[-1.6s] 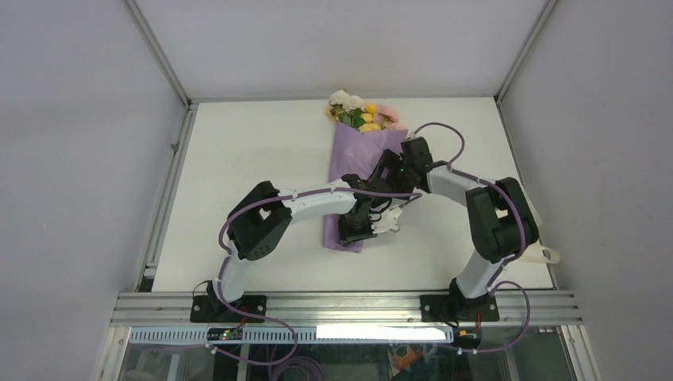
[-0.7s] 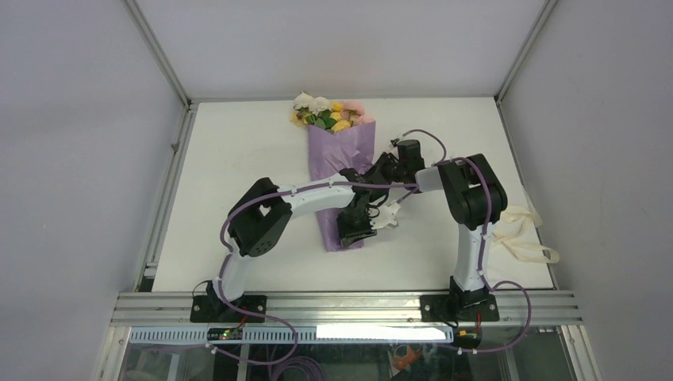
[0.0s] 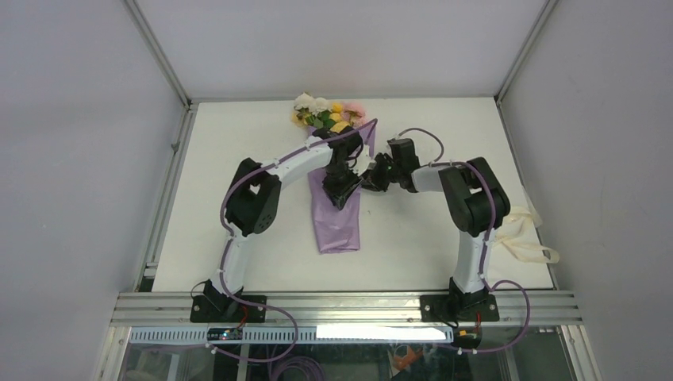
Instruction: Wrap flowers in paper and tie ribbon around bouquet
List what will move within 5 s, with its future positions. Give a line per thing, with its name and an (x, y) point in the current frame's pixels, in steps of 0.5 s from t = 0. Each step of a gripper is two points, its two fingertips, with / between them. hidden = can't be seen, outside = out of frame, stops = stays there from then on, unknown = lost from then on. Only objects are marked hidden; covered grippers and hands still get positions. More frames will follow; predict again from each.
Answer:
cream ribbon: (522, 235) (511, 230) (501, 226) (489, 220) (470, 205) (450, 191) (433, 178) (433, 178) (433, 179) stops
robot's right gripper: (355, 182)/(356, 184) (448, 153)/(463, 167) (486, 207)/(502, 223) (460, 182)/(460, 182) (474, 64)/(474, 64) (501, 185)/(513, 202) (410, 146)/(431, 147) (397, 166)/(397, 166) (387, 163)/(407, 171) (348, 169)/(360, 182) (401, 150)/(413, 164)

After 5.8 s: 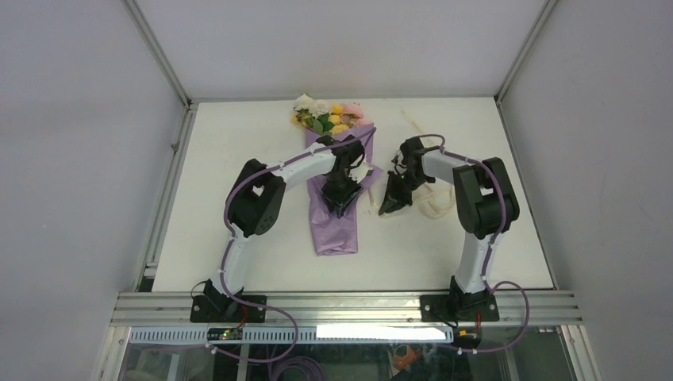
flower bouquet in purple paper: (336, 167) (336, 167) (336, 167) (334, 166) (326, 159) (323, 148) (326, 143) stops
cream ribbon: (428, 186) (420, 192) (420, 192) (418, 190) (414, 189) (412, 189) (412, 189) (412, 189) (413, 192) stops
robot's left gripper: (332, 211)/(340, 217) (332, 211)/(340, 217) (333, 211)/(342, 217) (329, 210)/(339, 216) (323, 206)/(333, 212) (351, 192)/(354, 206) (360, 195)/(364, 215) (363, 207)/(362, 225) (372, 215)/(369, 234) (380, 223)/(372, 242) (387, 219)/(381, 237)
robot's right gripper: (380, 213)/(381, 213) (365, 200)/(379, 209) (354, 201)/(361, 208) (346, 200)/(352, 206) (337, 199)/(337, 199) (328, 175)/(328, 175) (339, 172)/(339, 172) (341, 172)/(341, 172) (346, 173)/(346, 173) stops

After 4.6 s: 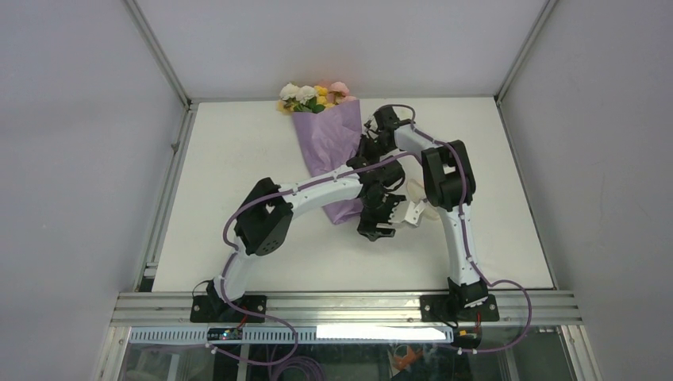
flower bouquet in purple paper: (329, 144) (329, 144) (329, 144) (331, 141) (336, 141) (326, 153) (310, 169) (310, 174) stops
cream ribbon: (414, 194) (415, 197) (416, 202) (404, 213) (365, 208) (353, 202) (349, 197) (346, 197) stops
robot's left gripper: (382, 221)/(375, 241) (387, 222)/(381, 239) (378, 242)/(378, 243) (328, 268)/(328, 268) (264, 231)/(265, 231) (260, 176)/(260, 176) (261, 180)/(262, 181) (309, 196)/(310, 196) (305, 203)/(305, 203) stops
robot's right gripper: (348, 174)/(348, 174) (350, 173)/(350, 173) (351, 172)/(351, 172) (352, 157)/(352, 157) (359, 155)/(359, 155) (357, 161)/(357, 161) (319, 198)/(319, 198) (315, 209)/(316, 209) (321, 199)/(333, 205) (355, 199)/(366, 185) (355, 212)/(355, 210)

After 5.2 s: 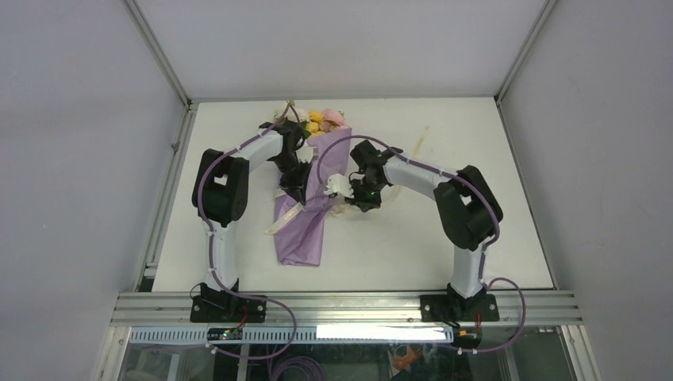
flower bouquet in purple paper: (310, 177) (310, 177) (310, 177) (310, 177) (310, 177) (310, 177) (310, 177) (312, 178) (319, 178) (329, 177) (332, 177)
cream ribbon: (343, 197) (359, 188) (376, 179) (337, 181) (333, 200) (333, 201) (332, 201) (333, 195) (346, 183) (347, 173) (343, 180)
robot's left gripper: (304, 204)/(305, 204) (304, 204)/(305, 204) (304, 204)/(305, 204) (313, 181)/(313, 181) (312, 182)/(312, 182) (310, 183)/(310, 183) (309, 184)/(309, 184) (325, 175)/(326, 176) (342, 163)/(342, 163) (361, 144)/(361, 144) (364, 152)/(364, 152)
robot's right gripper: (364, 210)/(364, 210) (424, 176)/(424, 176) (445, 135)/(445, 135) (334, 150)/(334, 150) (342, 173)/(358, 174) (386, 184)/(402, 189) (362, 191)/(374, 196) (381, 170)/(381, 170) (378, 122)/(378, 122) (317, 123)/(317, 123) (287, 175)/(296, 176)

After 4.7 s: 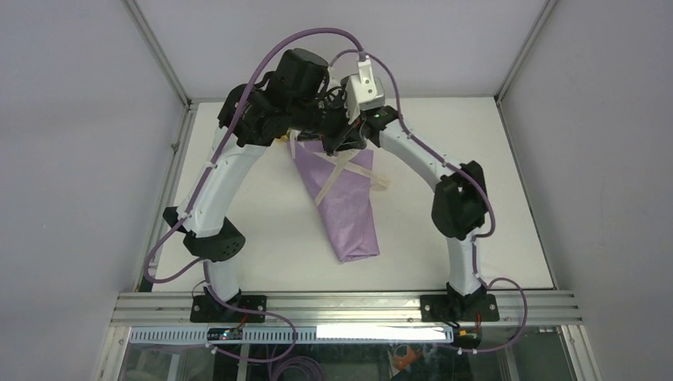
cream ribbon: (346, 170) (342, 184) (338, 181) (333, 183) (332, 186) (333, 187) (333, 188) (334, 191) stops
robot's left gripper: (366, 145)/(366, 146) (363, 154)/(363, 155) (350, 119)/(351, 119) (332, 117)/(350, 140) (323, 150)/(324, 175) (326, 175)/(325, 193) (322, 188)/(322, 188) (326, 190)/(326, 190) (329, 188)/(330, 192) (332, 189)/(333, 196) (332, 187)/(334, 198)
robot's right gripper: (298, 139)/(298, 139) (295, 167)/(310, 168) (336, 171)/(344, 173) (341, 179)/(346, 182) (339, 175)/(345, 178) (340, 176)/(346, 179) (343, 174)/(348, 177) (346, 174)/(349, 176) (352, 177)/(357, 180) (371, 181)/(379, 184) (370, 184)/(379, 188)

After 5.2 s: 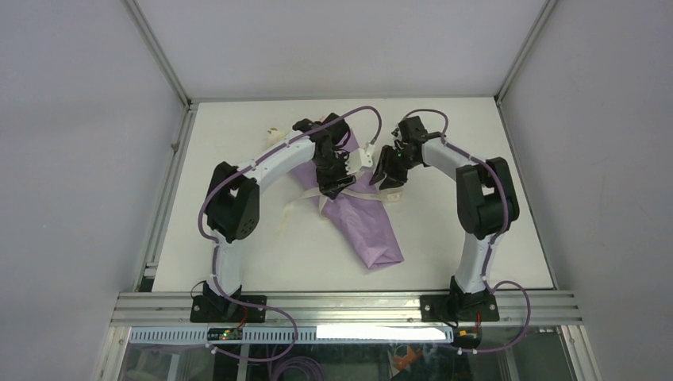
robot's left gripper: (333, 186)/(335, 198) (338, 182)/(340, 195) (337, 186)/(337, 188) (339, 181)/(339, 181) (341, 180)/(342, 192) (337, 188)/(337, 191) (339, 179)/(340, 183) (341, 173)/(342, 177) (337, 184)/(337, 184) stops
robot's right gripper: (371, 184)/(379, 187) (359, 195)/(360, 196) (356, 221)/(356, 221) (358, 222)/(358, 222) (360, 221)/(360, 221) (361, 219)/(361, 219) stops

